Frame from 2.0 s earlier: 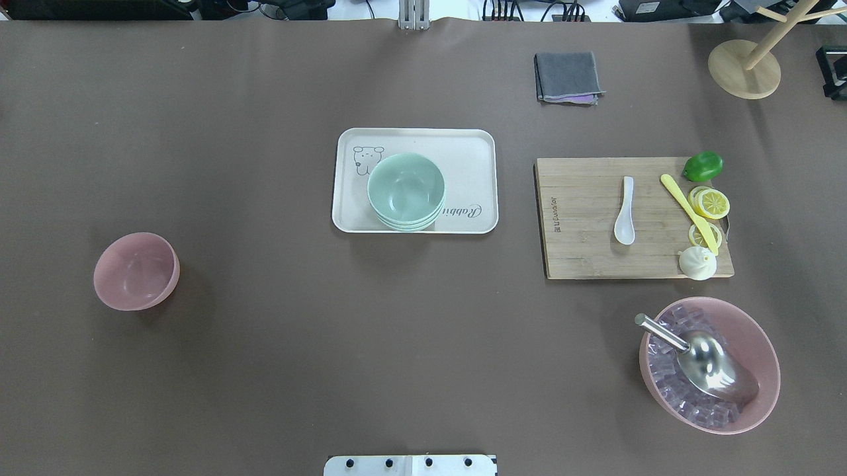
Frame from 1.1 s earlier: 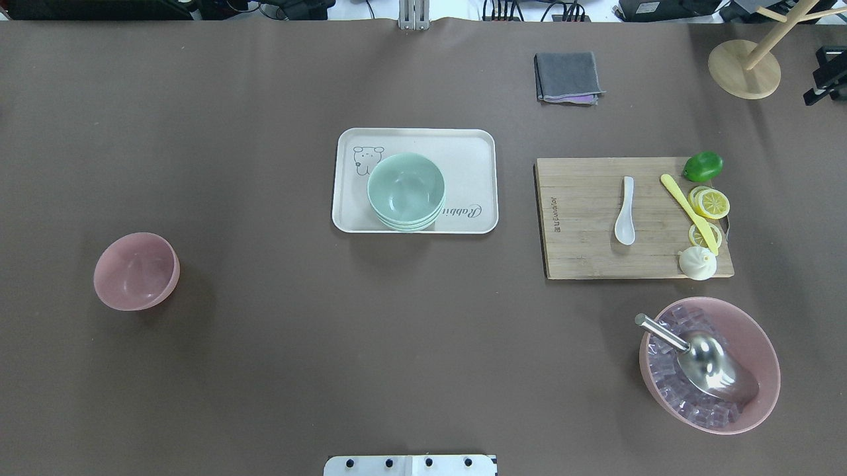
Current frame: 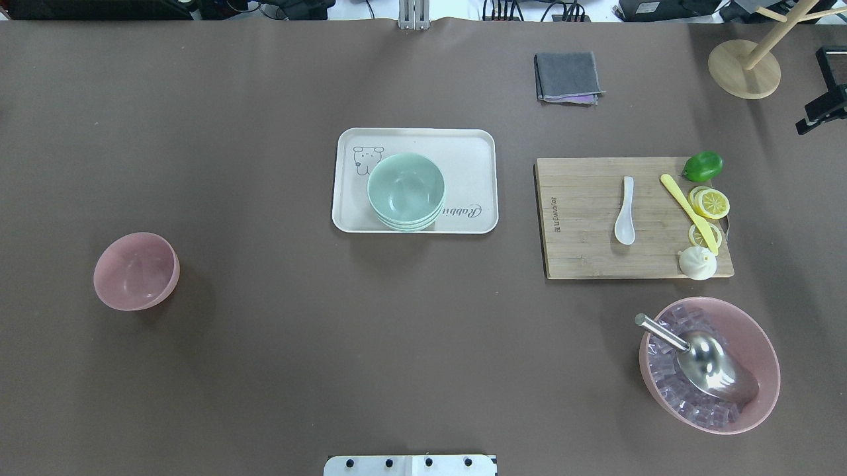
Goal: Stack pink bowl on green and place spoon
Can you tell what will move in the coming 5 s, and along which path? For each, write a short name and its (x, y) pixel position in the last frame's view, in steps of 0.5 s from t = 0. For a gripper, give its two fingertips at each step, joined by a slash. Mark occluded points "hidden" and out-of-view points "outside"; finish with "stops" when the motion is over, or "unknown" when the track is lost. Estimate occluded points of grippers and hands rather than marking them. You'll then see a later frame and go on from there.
small pink bowl: (136, 271) (136, 271) (136, 271) (136, 271) (138, 271) (146, 270) (186, 284) (274, 231) (355, 188) (414, 168) (409, 167)
robot's left gripper: outside outside outside/(4, 168) (57, 242)/(104, 247) (101, 288)/(142, 295) (107, 291)/(140, 297) (151, 286)/(154, 287) (260, 229)/(262, 229) (356, 188)/(358, 187) (377, 178)/(379, 177) (372, 171)/(378, 170)
robot's right gripper: (800, 131)/outside (789, 134)/(836, 132) (760, 145)/(804, 139) (719, 151)/(763, 145) (658, 147)/(703, 146) (606, 153)/(652, 156) (513, 171)/(561, 180) (499, 178)/(546, 191) (582, 182)/(630, 192) (623, 192)/(670, 201) (619, 198)/(664, 207)

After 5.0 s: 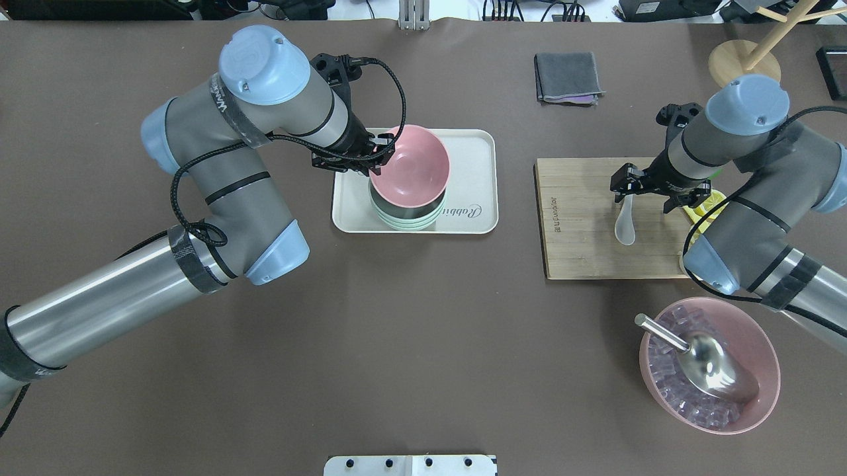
white ceramic spoon: (625, 217) (605, 203) (586, 188) (519, 156) (442, 149) (418, 168) (418, 190) (418, 205) stops
robot's left gripper: (372, 171)/(379, 169) (352, 170)/(395, 163) (327, 173)/(377, 165) (197, 200)/(246, 200) (148, 206)/(197, 209) (147, 206)/(195, 209) (138, 207)/(187, 209) (66, 203)/(115, 210) outside/(13, 215) outside outside
robot's right gripper: (619, 198)/(663, 208) (616, 207)/(641, 213) (612, 196)/(622, 198) (515, 140)/(525, 145) (438, 135)/(448, 141) (420, 147)/(433, 154) (544, 99)/(590, 120) (716, 106)/(763, 112) (795, 124)/(840, 120) (807, 124)/outside (802, 119)/(845, 115)

